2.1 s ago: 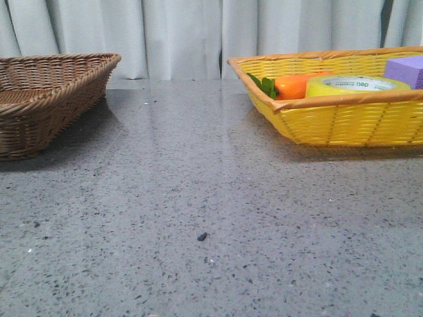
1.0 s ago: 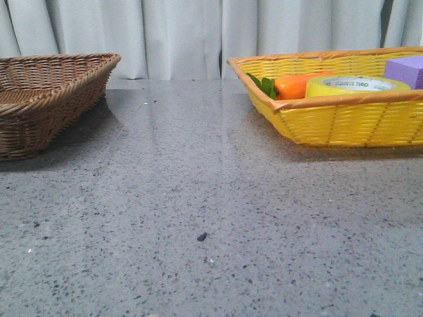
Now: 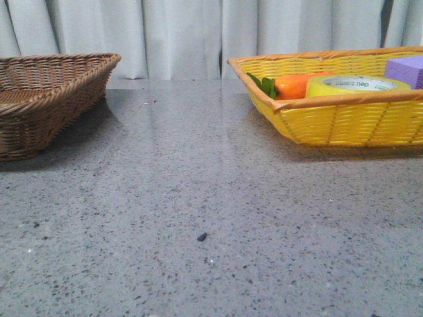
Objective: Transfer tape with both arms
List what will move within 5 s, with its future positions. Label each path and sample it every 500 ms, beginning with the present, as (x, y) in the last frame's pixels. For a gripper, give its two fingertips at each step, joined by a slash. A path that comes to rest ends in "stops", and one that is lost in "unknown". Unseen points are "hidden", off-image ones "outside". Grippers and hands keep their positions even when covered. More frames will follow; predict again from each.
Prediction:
yellow tape roll: (358, 108) (358, 108) (358, 108) (358, 108) (358, 108) (358, 108) (360, 108) (362, 107) (331, 62) (237, 35) (178, 105)
right gripper: outside outside outside outside outside (332, 54)/(388, 54) (304, 100)/(344, 97) (315, 113)/(332, 112) (317, 106)/(334, 105) outside (122, 114)/(147, 110)

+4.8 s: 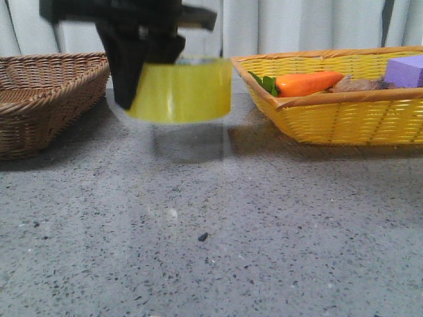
yellow tape roll: (180, 90) (176, 129) (175, 129) (174, 129) (174, 129) (173, 127) (160, 76) (70, 25) (3, 56) (10, 104) (10, 104)
left gripper: outside outside outside outside (217, 119)/(179, 105) (220, 144)/(192, 131) (208, 94)/(184, 83) (103, 39)/(82, 30) (39, 66)/(17, 58) (57, 99)/(17, 88) outside
right gripper: (124, 110)/(143, 106) (118, 121)/(153, 116) outside outside outside outside outside outside outside outside outside

